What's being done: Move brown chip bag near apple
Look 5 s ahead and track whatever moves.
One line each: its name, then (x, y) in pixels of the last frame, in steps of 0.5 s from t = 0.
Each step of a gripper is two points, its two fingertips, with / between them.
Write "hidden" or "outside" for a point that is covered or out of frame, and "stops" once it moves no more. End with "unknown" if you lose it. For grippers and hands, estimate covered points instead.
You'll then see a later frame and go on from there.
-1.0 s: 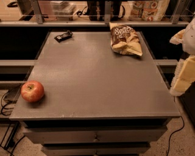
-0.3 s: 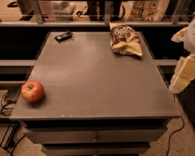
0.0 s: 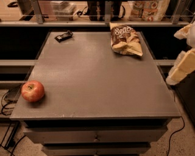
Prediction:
brown chip bag: (126, 40) (126, 40) (126, 40) (126, 40) (126, 40) (126, 40) (126, 40) (125, 40) (123, 39) (121, 37) (113, 37)
robot gripper: (169, 82)/(175, 36) (155, 68)/(166, 31) (141, 58)/(156, 28) (140, 58)/(156, 30) (135, 57)/(154, 31) (127, 54)/(146, 32) (122, 52)/(140, 33) (120, 51)/(134, 36) (121, 47)/(126, 38) (120, 40)/(122, 35) (114, 37)/(115, 33)

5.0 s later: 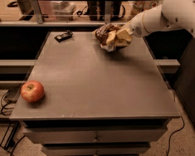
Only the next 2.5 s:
brown chip bag: (113, 37) (102, 38) (100, 39) (91, 43) (77, 52) (67, 58)
robot gripper: (114, 37)/(115, 33) (104, 36)/(105, 32) (102, 37)/(103, 34) (95, 40)/(96, 36) (82, 48)/(84, 44) (73, 54)/(75, 50)

